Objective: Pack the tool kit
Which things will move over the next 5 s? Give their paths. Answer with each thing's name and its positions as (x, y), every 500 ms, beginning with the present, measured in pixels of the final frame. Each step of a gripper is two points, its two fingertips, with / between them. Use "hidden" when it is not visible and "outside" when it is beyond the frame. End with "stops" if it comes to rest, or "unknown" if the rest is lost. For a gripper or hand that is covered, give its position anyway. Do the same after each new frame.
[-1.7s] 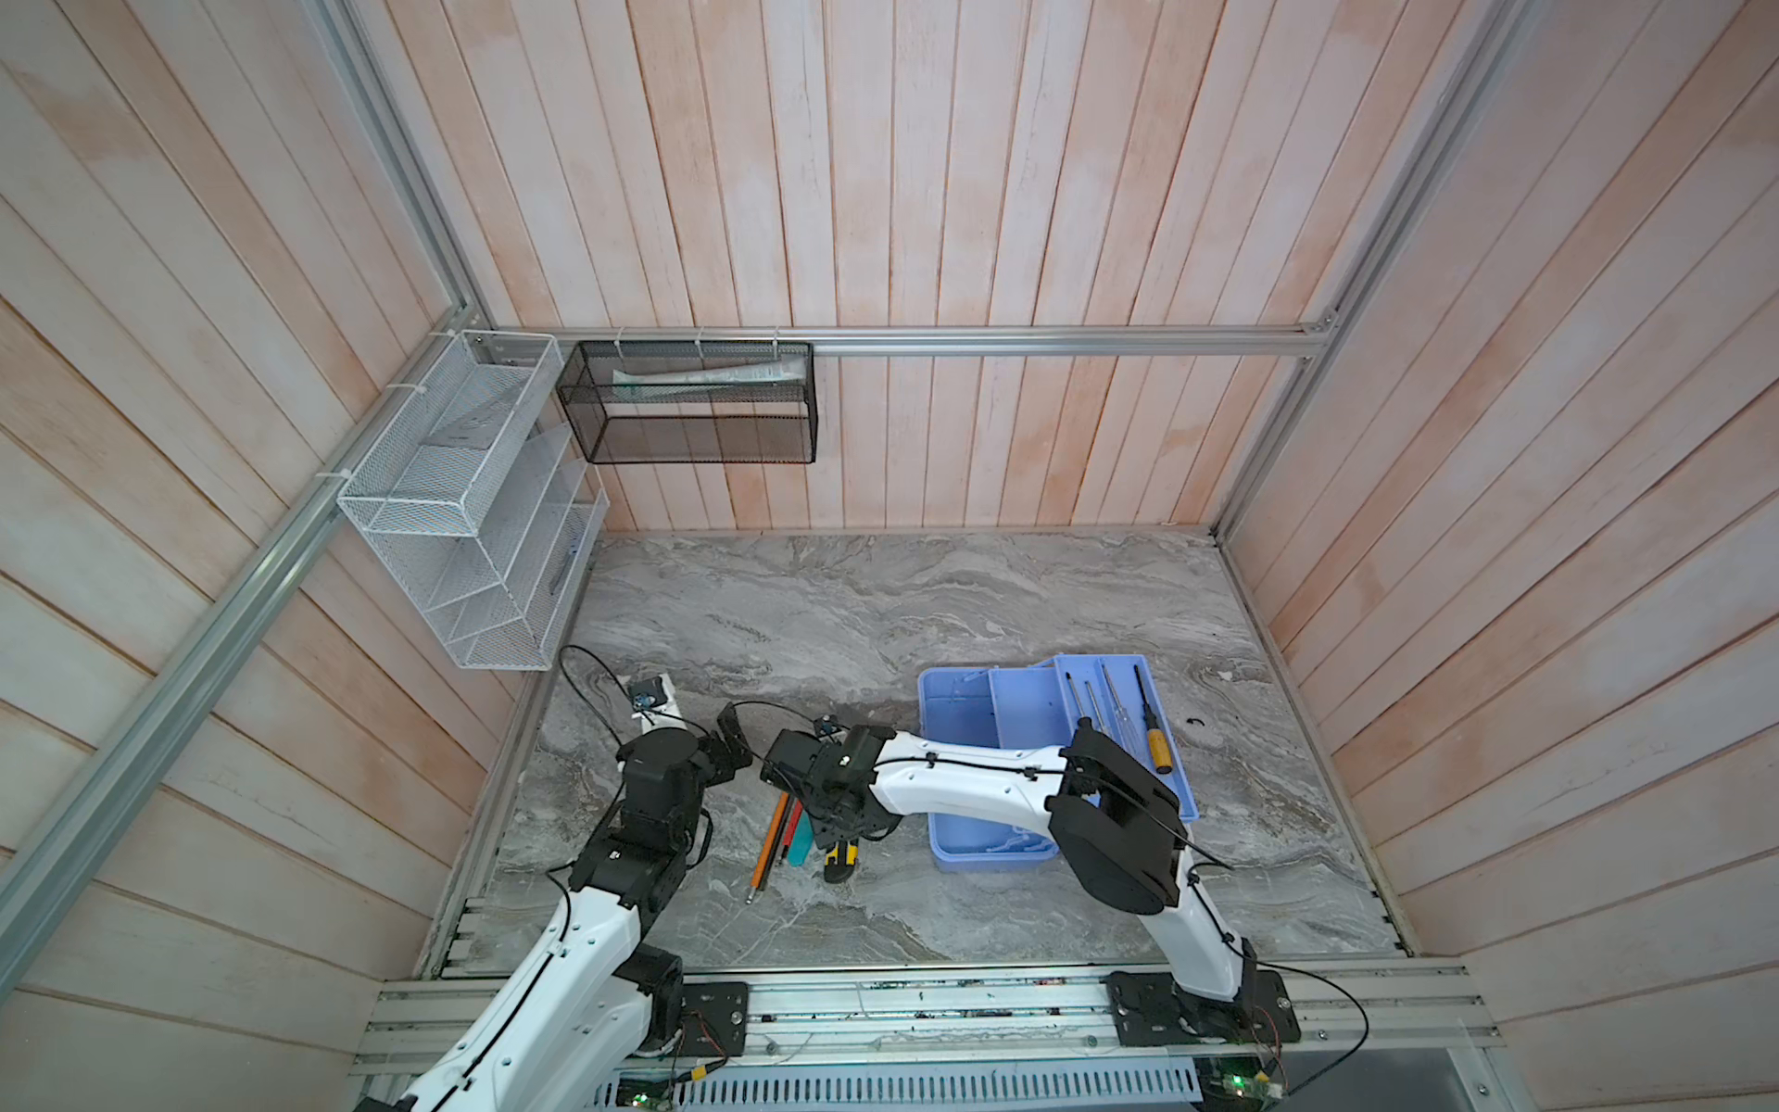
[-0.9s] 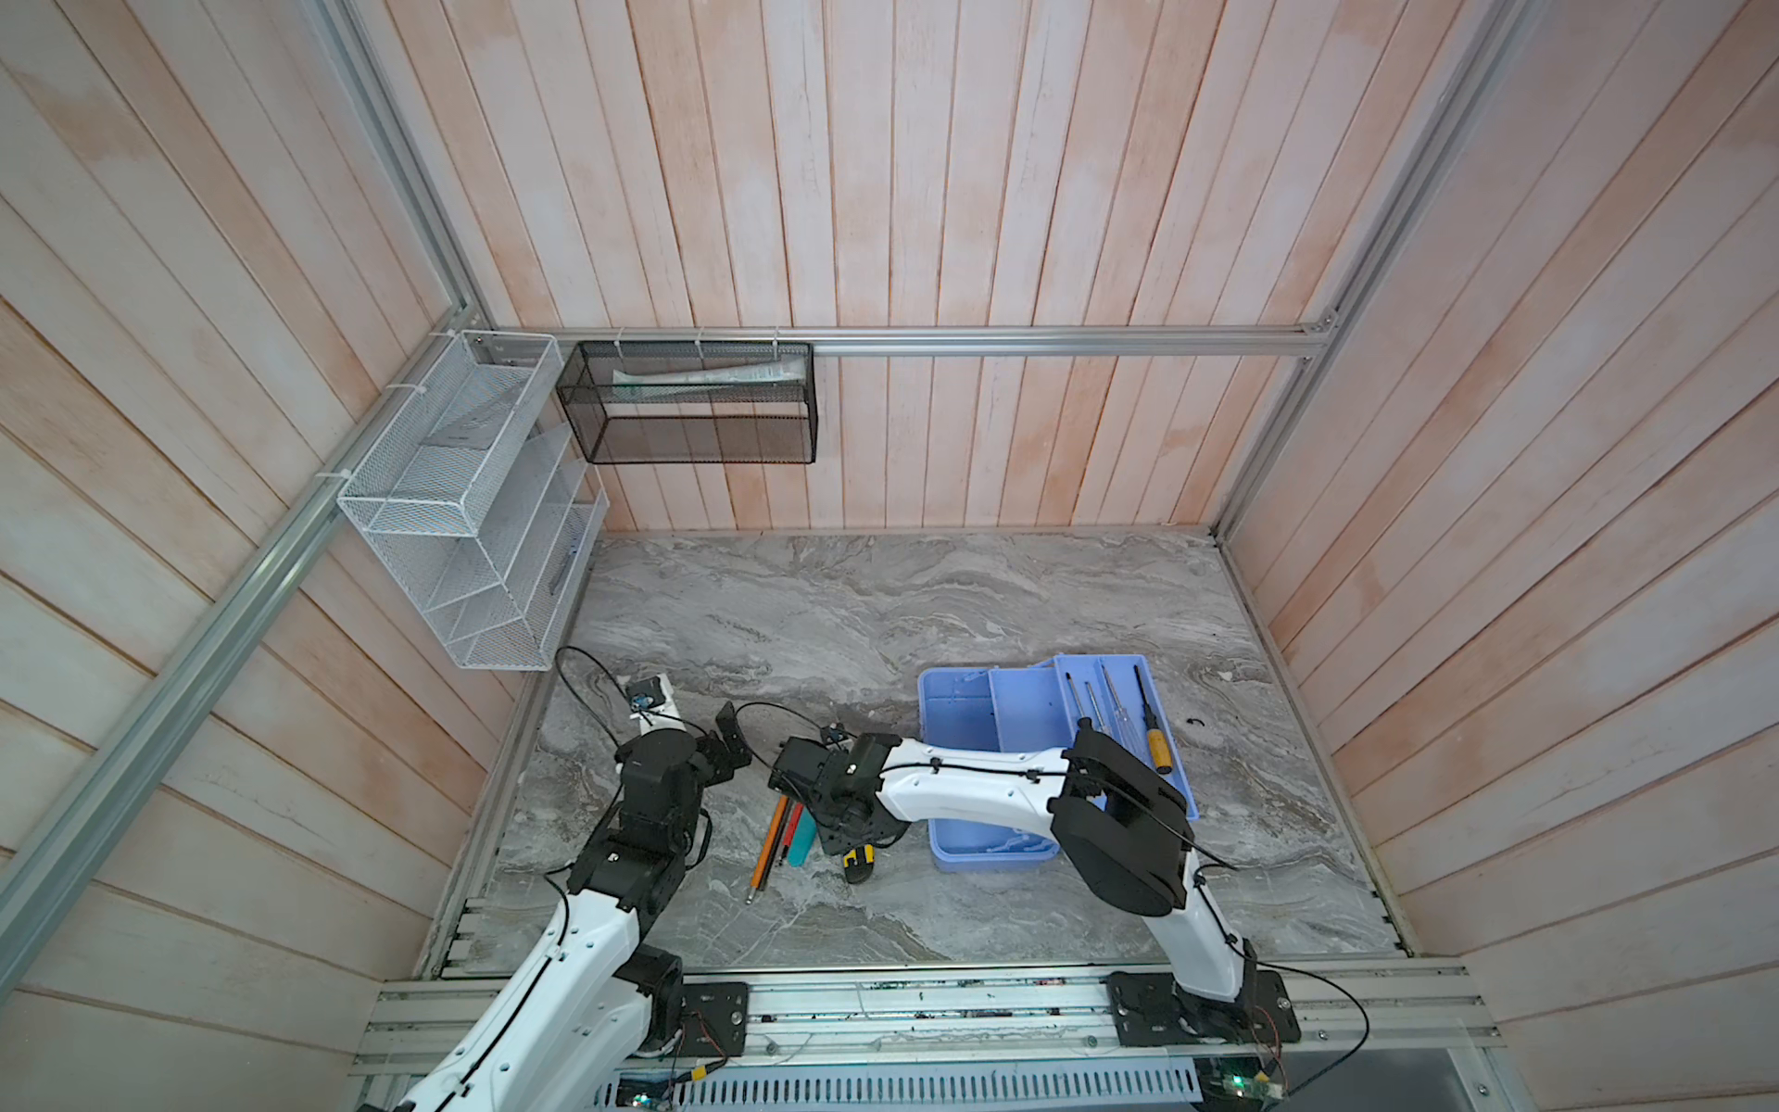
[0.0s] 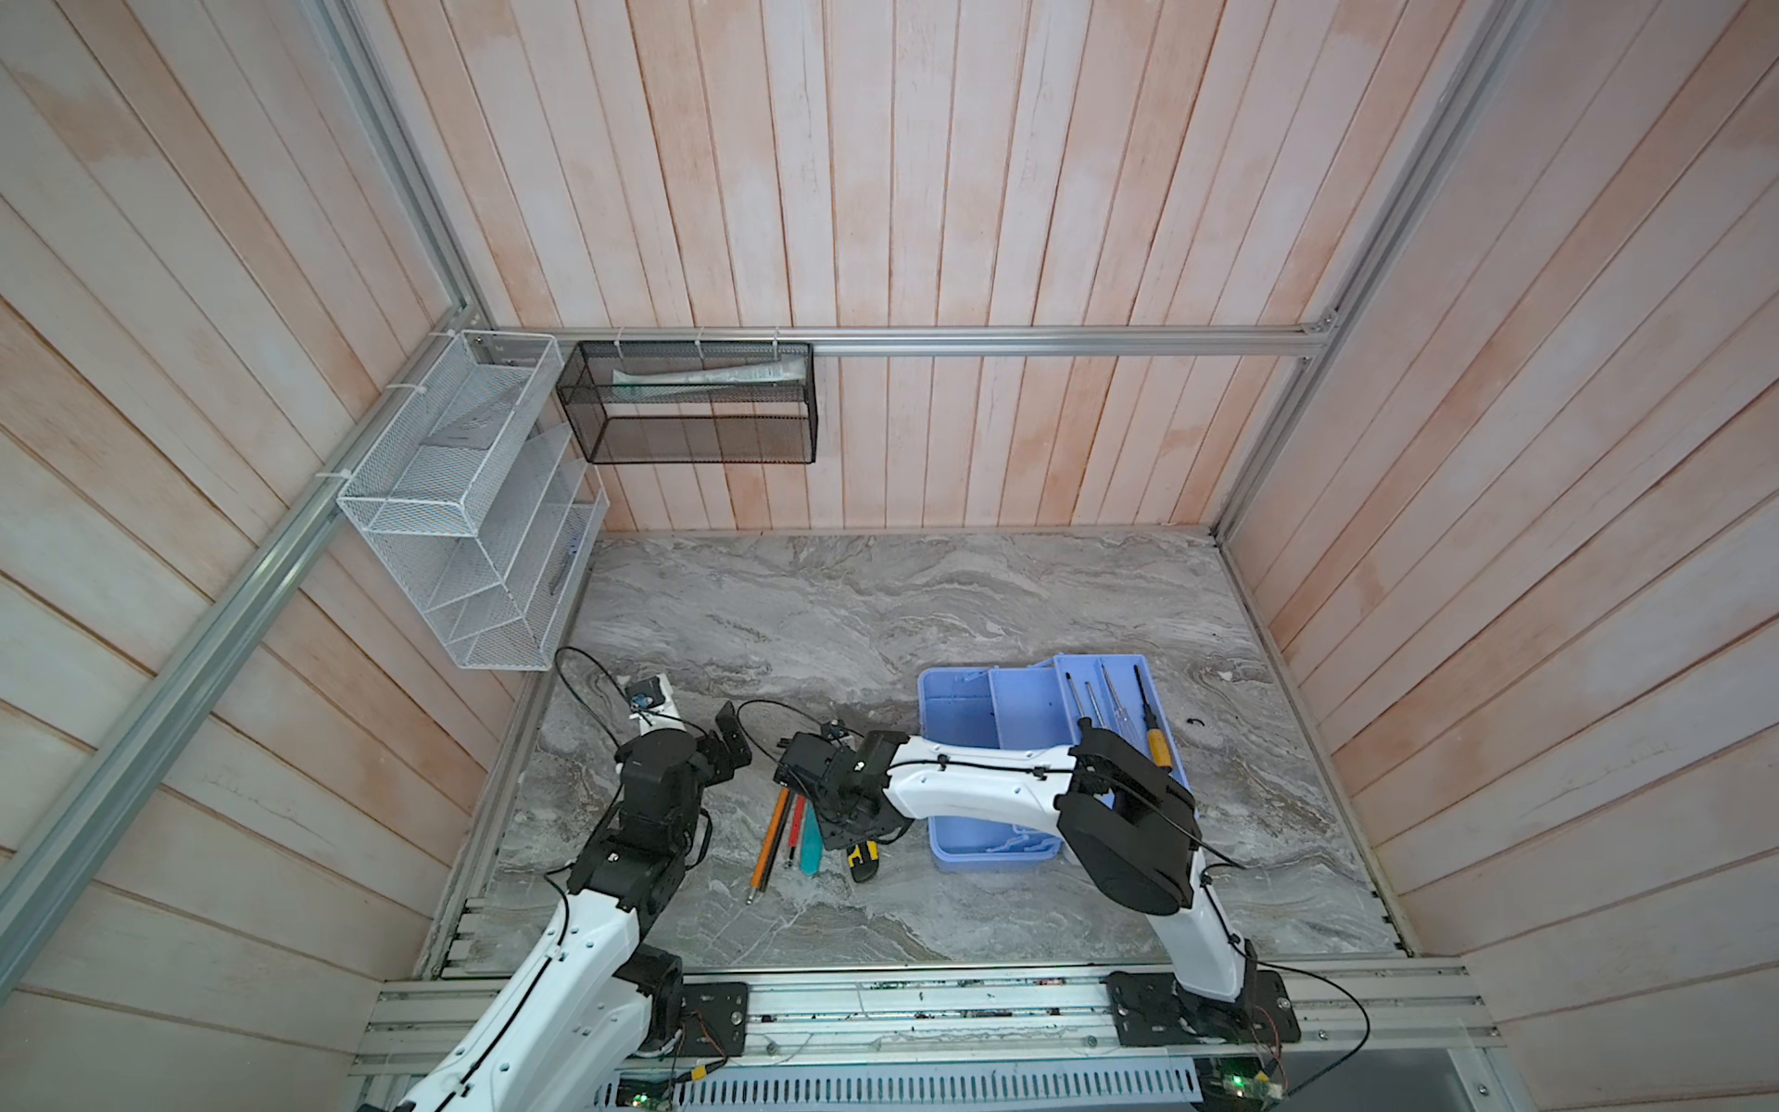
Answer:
yellow and black utility knife: (856, 828) (873, 804) (897, 776) (953, 738) (1004, 733) (1022, 737) stops
right gripper: (842, 834)/(867, 834) (859, 812)/(884, 811) (884, 787)/(908, 785) (943, 752)/(966, 750) (993, 750)/(1018, 747) (1011, 752)/(1036, 749) (1010, 757)/(1038, 754) (1007, 737)/(1039, 734) (942, 744)/(975, 742) (853, 788)/(884, 786) (799, 820)/(828, 820)

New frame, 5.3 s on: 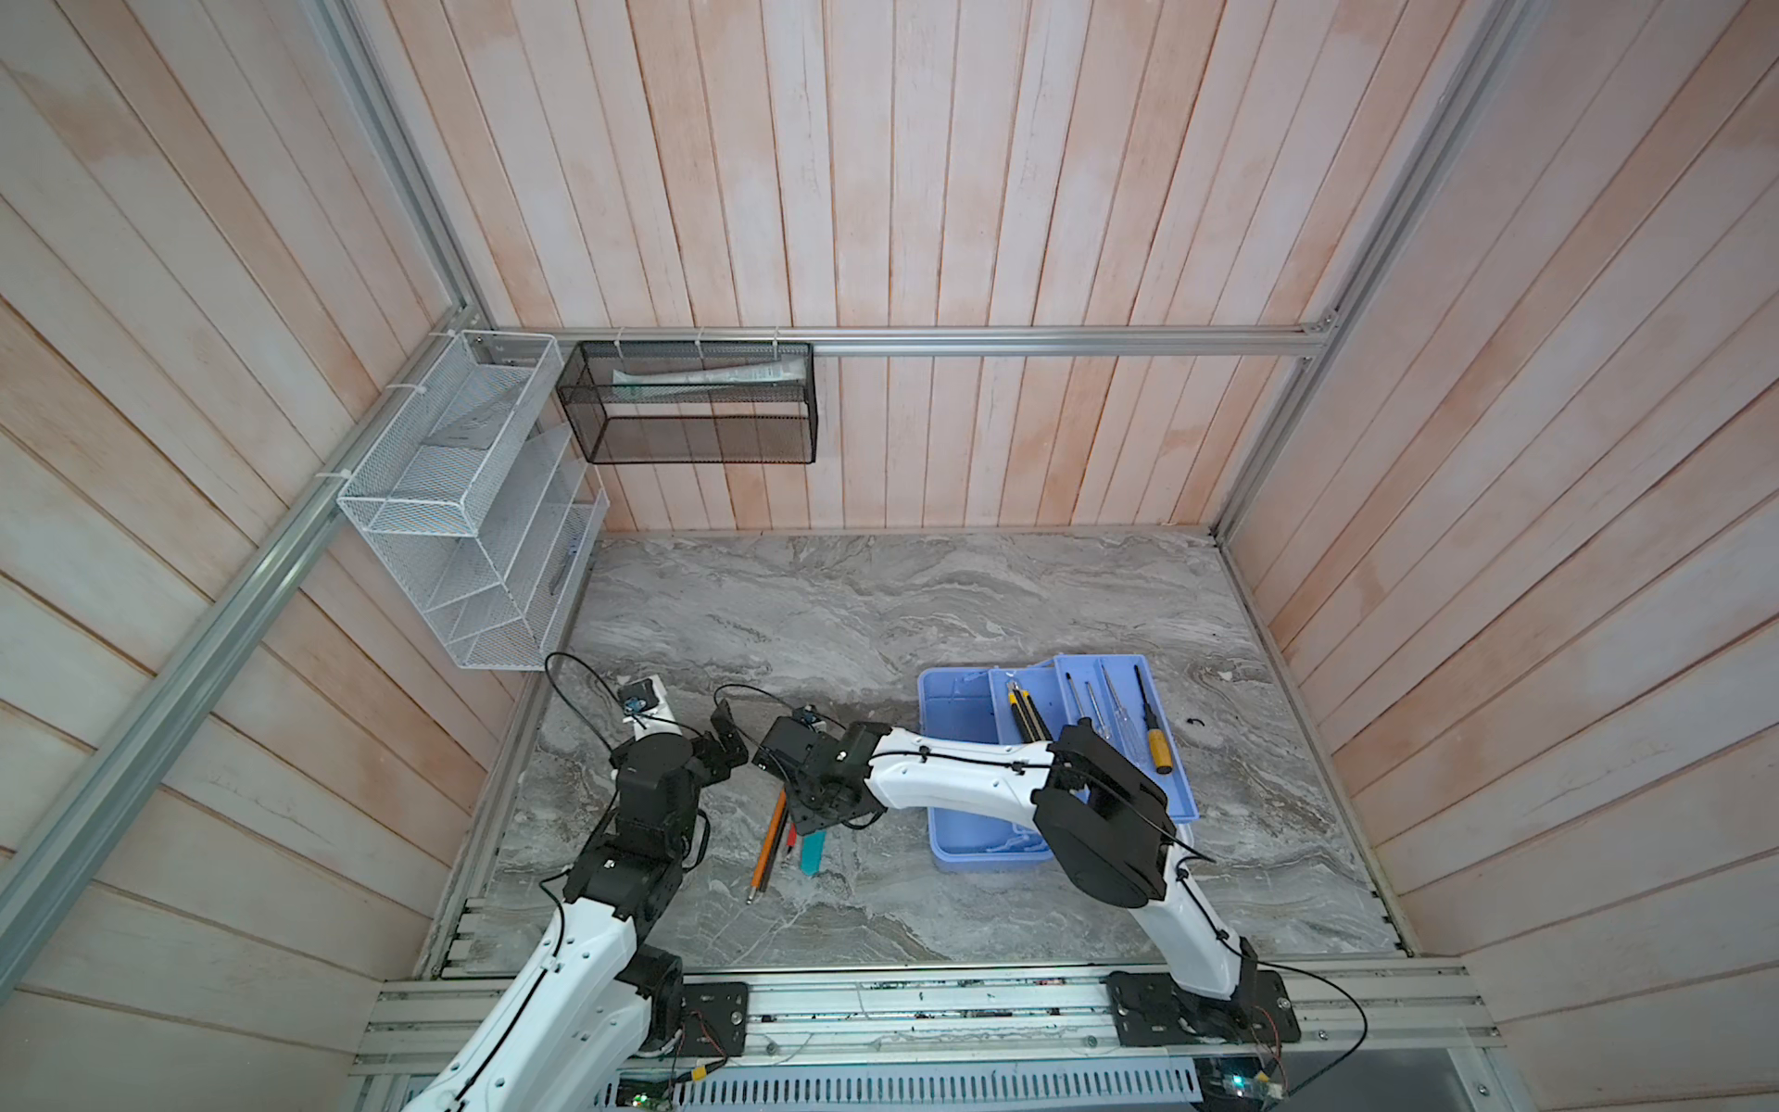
flat teal cutter: (814, 817) (833, 820) (834, 820) (834, 820) (845, 809) (872, 787) (942, 761) (1026, 743) (1029, 755) (1015, 757) (1015, 759)
right gripper: (801, 823)/(828, 823) (811, 831)/(839, 828) (814, 818)/(845, 815) (812, 812)/(842, 809) (831, 802)/(854, 799) (855, 781)/(880, 778) (927, 754)/(952, 752) (1012, 740)/(1037, 738) (1012, 747)/(1037, 744) (999, 746)/(1029, 743) (956, 746)/(986, 744)

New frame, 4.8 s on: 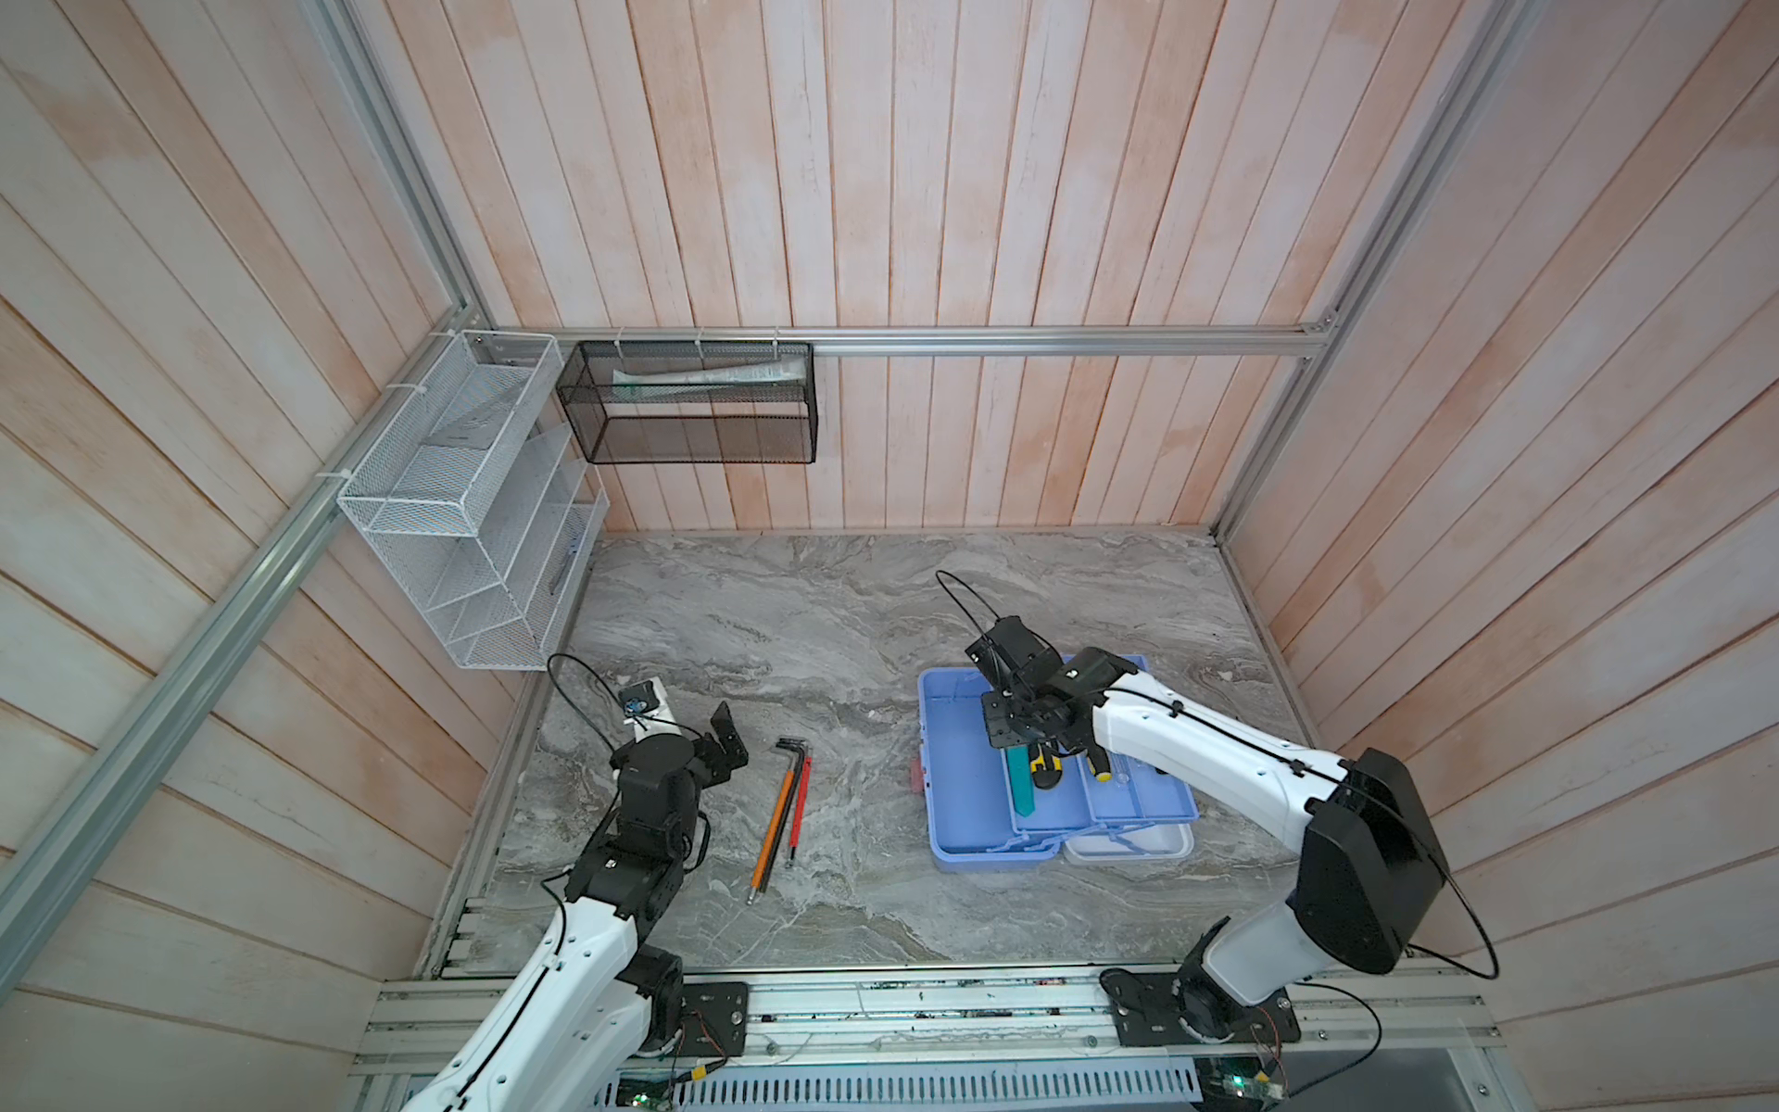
right gripper: (995, 742)/(1026, 739) (878, 755)/(908, 752) (786, 811)/(813, 811) (782, 818)/(809, 818) (785, 821)/(811, 821) (787, 823)/(812, 823) (783, 819)/(808, 819) (781, 819)/(806, 819) (786, 823)/(809, 821) (803, 830)/(823, 825) (811, 814)/(828, 811)

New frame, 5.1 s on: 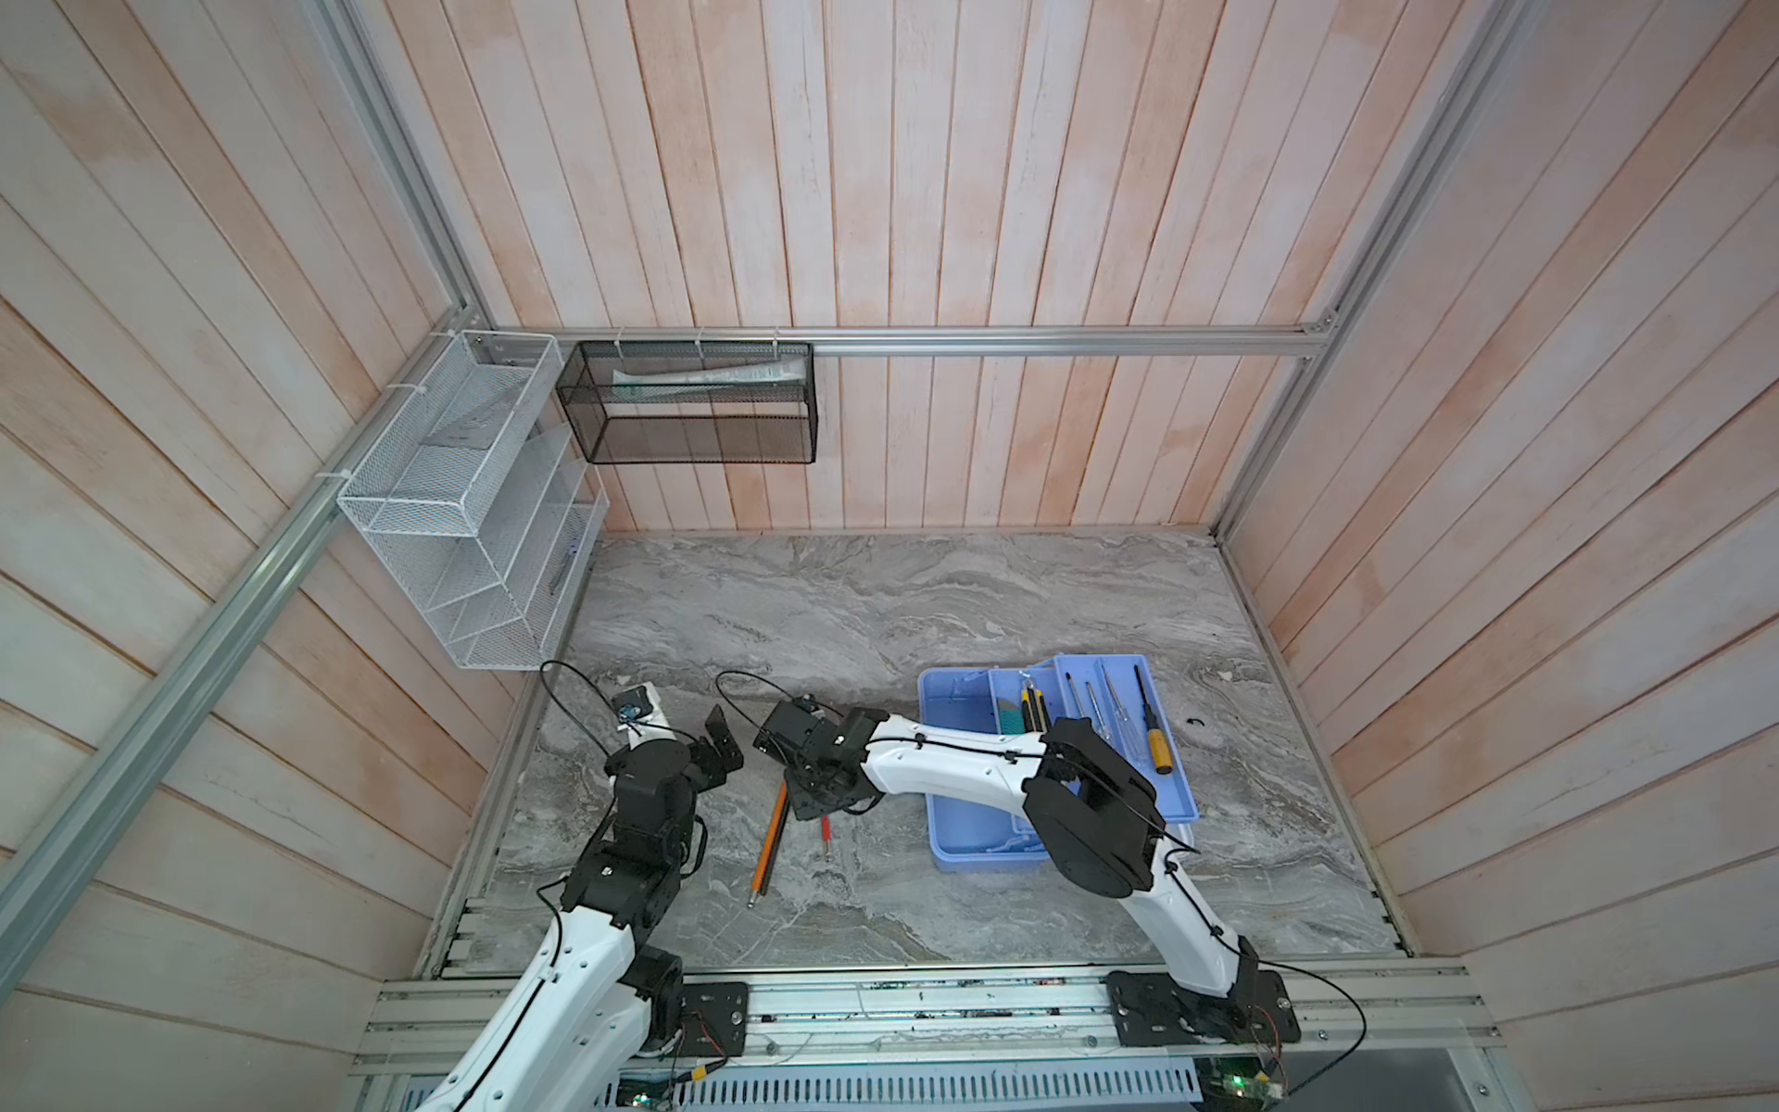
red hex key: (820, 801) (831, 792) (896, 764) (958, 768) stops
right gripper: (812, 812)/(828, 809) (823, 803)/(840, 801) (887, 775)/(904, 772) (949, 777)/(966, 774) (960, 781)/(977, 778) (957, 776)/(981, 773) (950, 765)/(977, 762) (894, 780)/(922, 778) (820, 805)/(848, 805) (762, 830)/(789, 830) (768, 836)/(789, 836)

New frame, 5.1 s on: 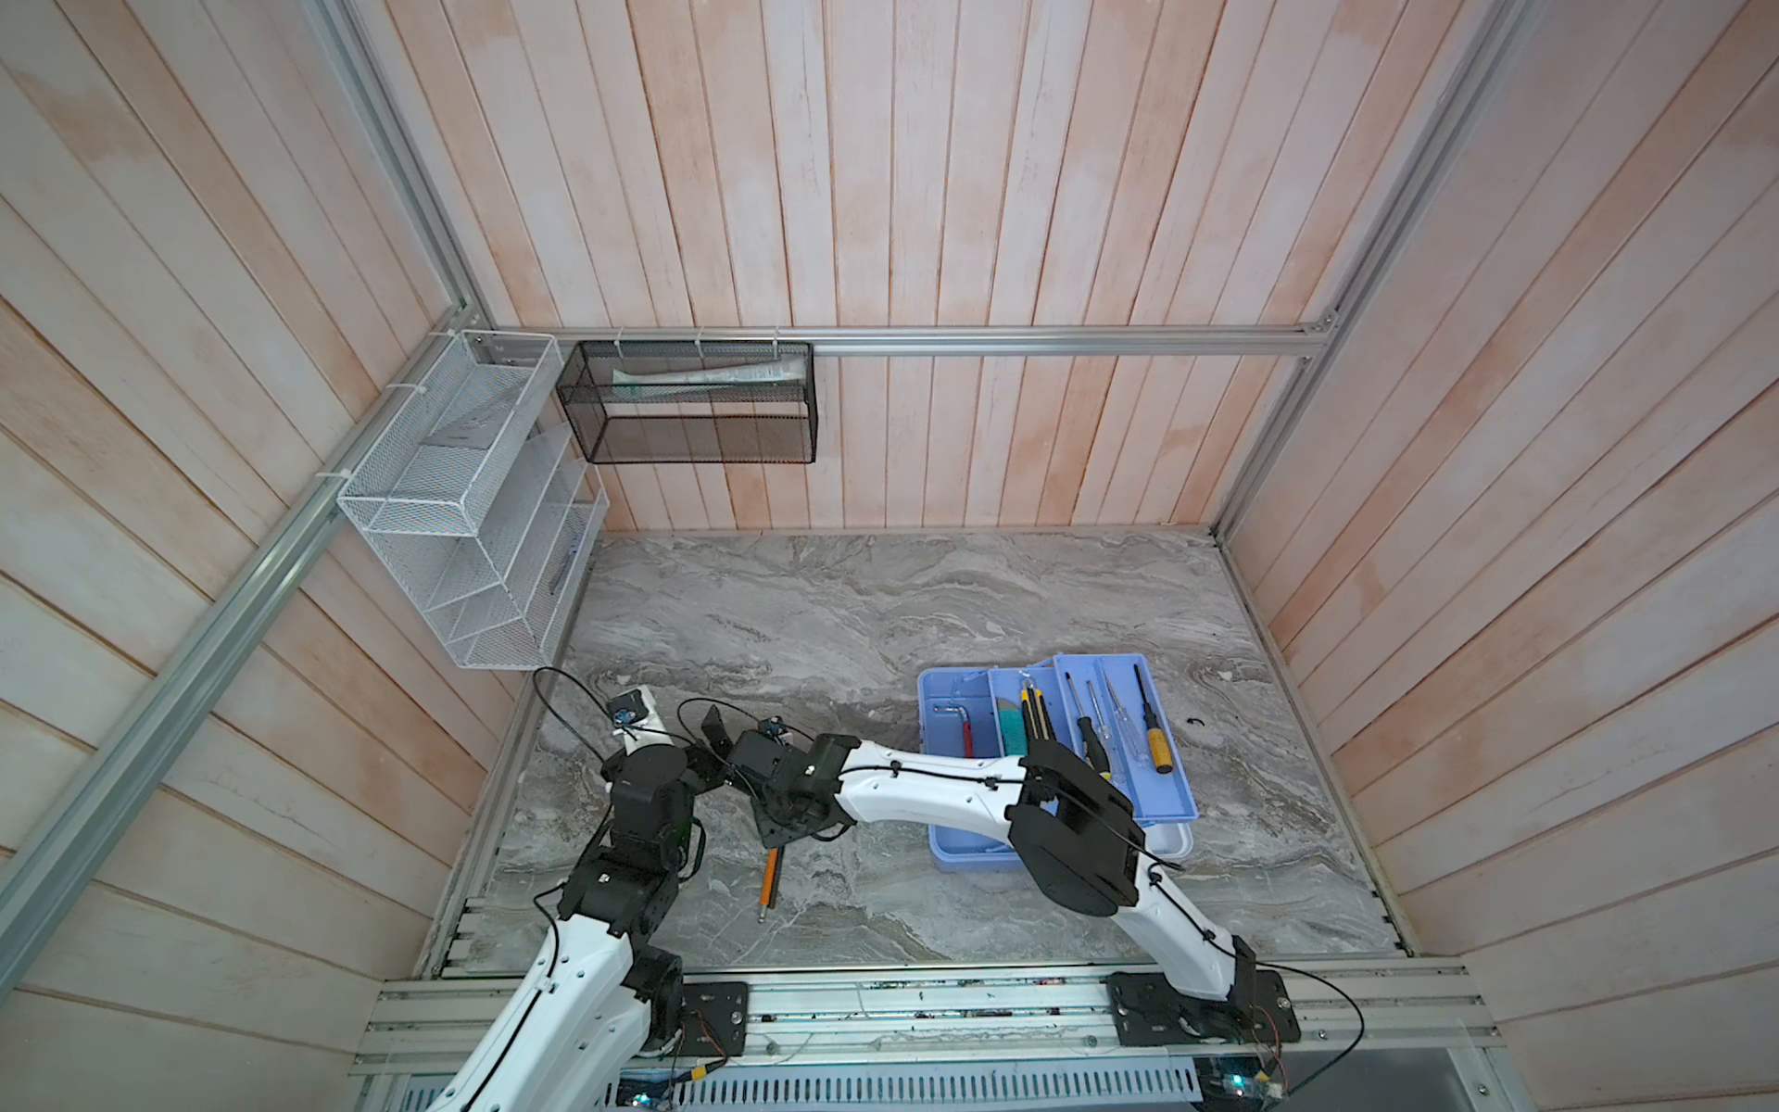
black hex key: (781, 826) (828, 823) (830, 821) (832, 821) (831, 822) (817, 820) (817, 820) (830, 818) (850, 801) (881, 780) (941, 766)
orange hex key: (773, 837) (820, 828) (820, 828) (820, 828) (816, 828) (801, 828) stops
right gripper: (770, 837)/(789, 837) (820, 815)/(840, 815) (824, 812)/(844, 812) (829, 811)/(848, 811) (826, 813)/(843, 813) (804, 801)/(826, 801) (806, 817)/(826, 817) (821, 815)/(838, 812) (841, 799)/(858, 796) (872, 778)/(889, 776) (932, 768)/(949, 766)

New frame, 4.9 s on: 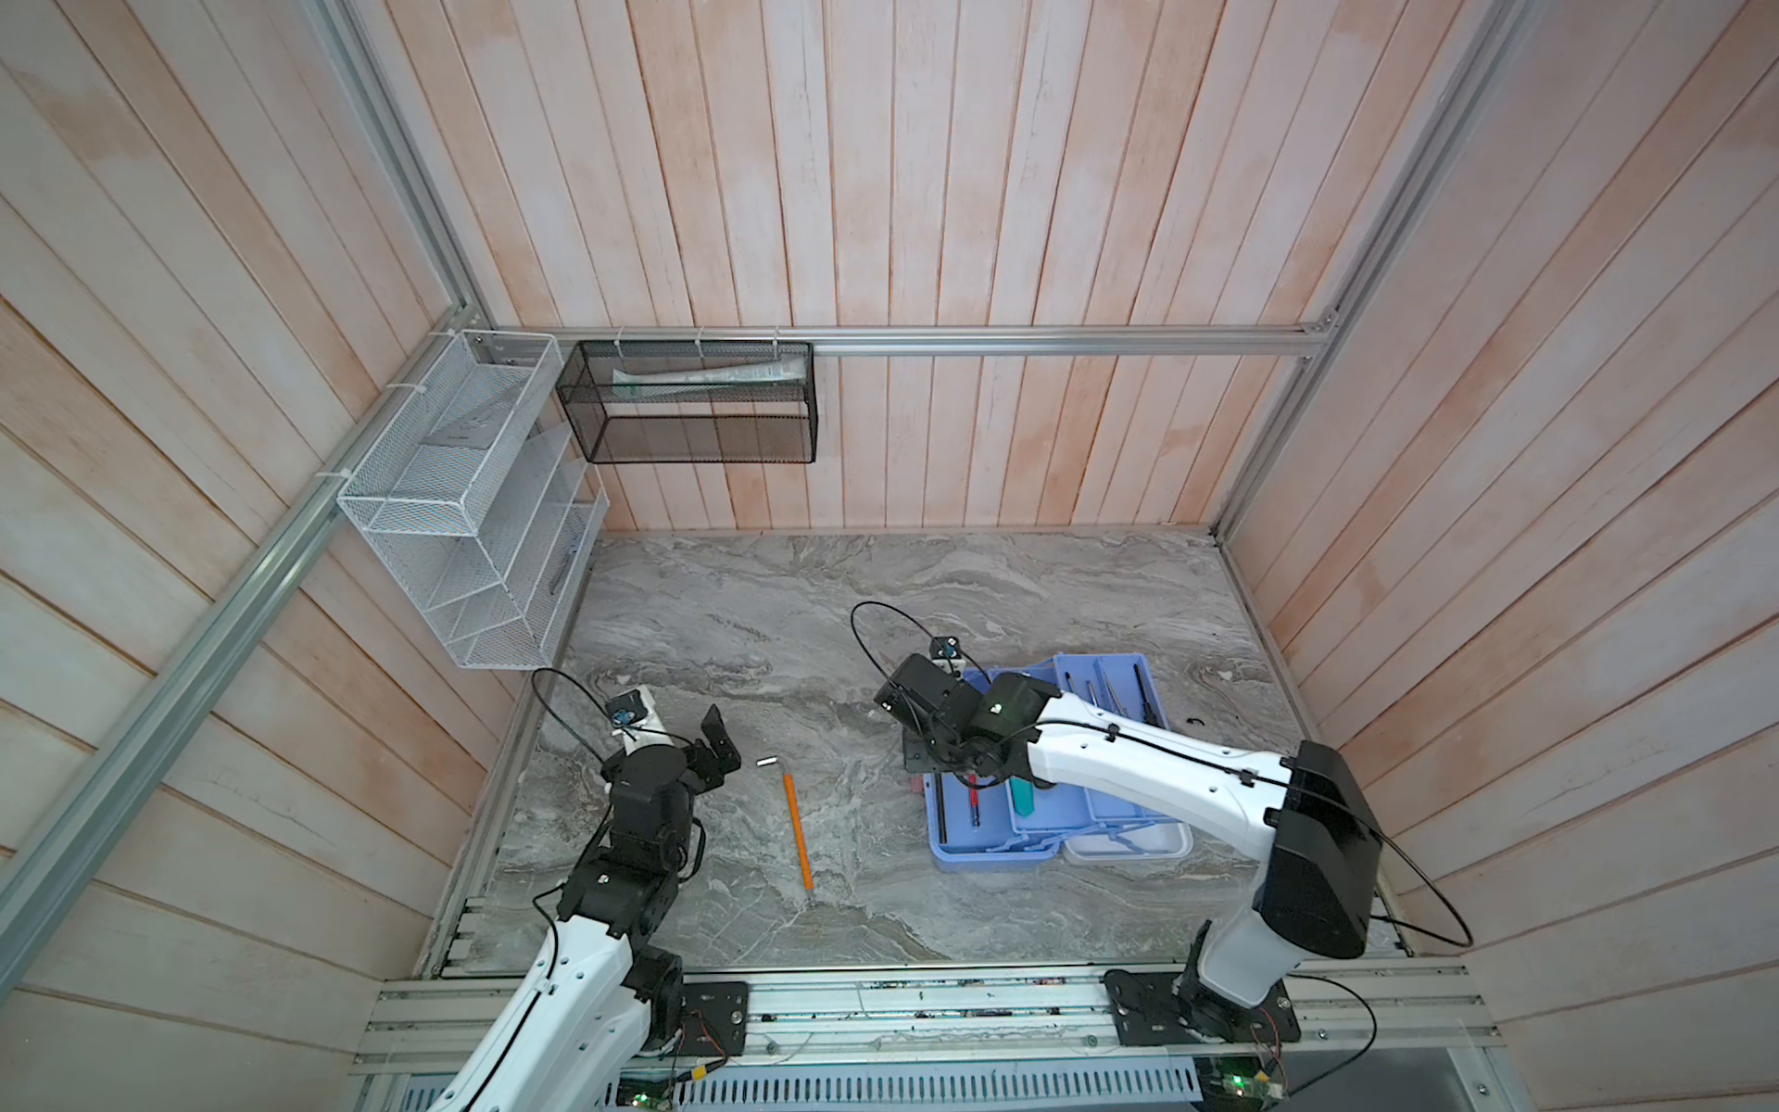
orange hex key: (795, 828) (795, 828) (795, 828) (795, 828) (795, 828) (795, 828) (800, 828) (812, 826) (819, 817) (849, 783) (912, 759)
left gripper: (648, 692)/(714, 706) (648, 692)/(714, 706) (648, 692)/(714, 706) (643, 694)/(711, 706) (632, 699)/(701, 707) (621, 703)/(692, 708) stops
right gripper: (926, 767)/(942, 764) (959, 770)/(976, 770) (946, 777)/(963, 777) (920, 784)/(941, 783) (864, 797)/(888, 794) (809, 810)/(835, 805) (782, 817)/(808, 811) (797, 817)/(818, 809) (805, 808)/(824, 800) (835, 771)/(852, 764) (898, 739)/(915, 734)

